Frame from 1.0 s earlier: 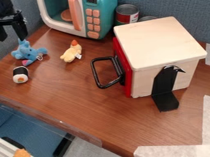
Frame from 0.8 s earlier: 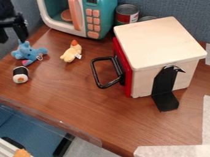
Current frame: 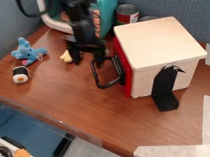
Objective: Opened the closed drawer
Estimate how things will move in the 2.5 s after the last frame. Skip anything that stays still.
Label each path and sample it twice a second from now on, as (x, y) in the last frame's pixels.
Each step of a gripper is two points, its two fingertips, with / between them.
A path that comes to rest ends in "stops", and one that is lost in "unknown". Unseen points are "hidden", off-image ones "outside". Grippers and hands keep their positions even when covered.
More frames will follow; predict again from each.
wooden drawer with red front and black handle: (147, 62) (147, 62) (146, 62) (133, 64) (118, 66) (105, 68)
black robot gripper: (77, 64)/(98, 67) (86, 75)/(103, 79) (88, 74)/(96, 75) (74, 76)/(82, 76) (58, 75)/(66, 75) (45, 72)/(52, 72)

